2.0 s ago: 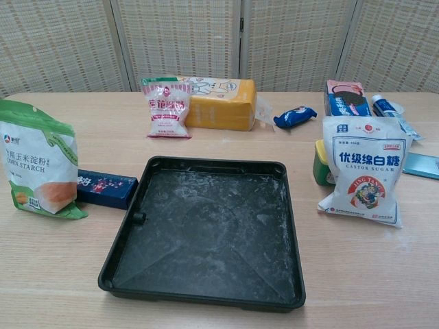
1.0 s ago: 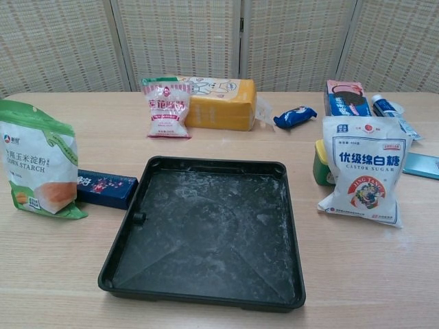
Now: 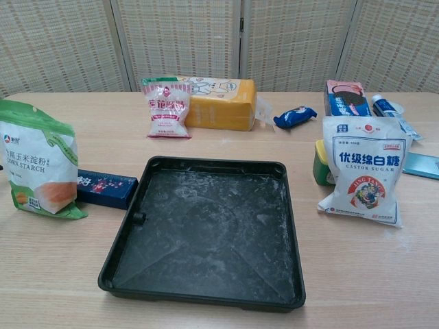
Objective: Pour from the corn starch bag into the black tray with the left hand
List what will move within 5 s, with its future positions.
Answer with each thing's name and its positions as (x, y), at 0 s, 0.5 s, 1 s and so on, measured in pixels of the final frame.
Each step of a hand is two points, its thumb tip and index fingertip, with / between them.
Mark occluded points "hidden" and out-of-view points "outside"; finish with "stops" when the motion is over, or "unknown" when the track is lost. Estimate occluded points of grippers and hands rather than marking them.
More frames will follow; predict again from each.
green and white corn starch bag: (38, 160) (38, 160) (38, 160) (58, 165) (67, 182) (33, 169) (23, 164) (16, 162) (25, 179) (47, 179) (59, 195)
left robot hand: (0, 199)/(12, 167) (1, 202)/(29, 171) (16, 208)/(42, 172) (32, 212)/(58, 176) (43, 214)/(62, 186) (43, 206)/(45, 182) (32, 206)/(35, 183) (19, 213)/(24, 188) (11, 235)/(25, 203) (20, 232)/(34, 202) (21, 234)/(40, 209)

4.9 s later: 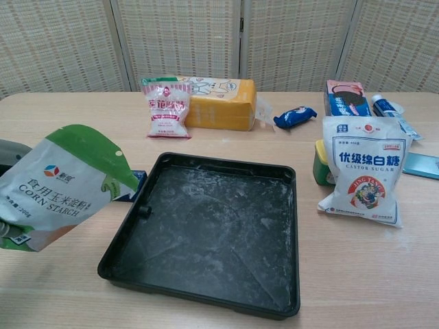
green and white corn starch bag: (58, 191) (62, 212) (69, 217) (74, 219) (78, 218) (78, 215) (87, 198) (96, 144) (77, 102) (48, 113) (43, 151)
left robot hand: (21, 232)/(39, 206) (20, 243)/(41, 217) (23, 242)/(46, 218) (27, 239)/(50, 218) (32, 235)/(55, 217) (33, 230)/(56, 213) (46, 221)/(67, 199) (72, 193)/(81, 169) (68, 161)/(69, 139) (50, 164)/(50, 142) (48, 193)/(49, 171)

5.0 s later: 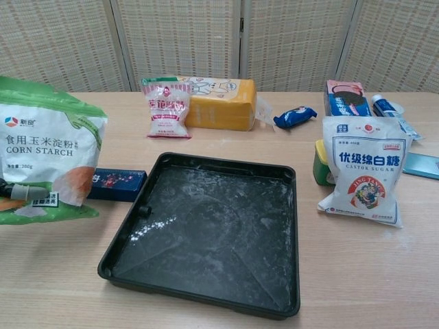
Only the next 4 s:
green and white corn starch bag: (43, 151) (54, 160) (62, 173) (64, 177) (101, 199) (100, 205) stops
left robot hand: (48, 193)/(49, 171) (62, 197)/(62, 176) (69, 210)/(71, 186) (62, 210)/(71, 186) (47, 199)/(87, 157) (25, 176)/(71, 118) outside outside outside

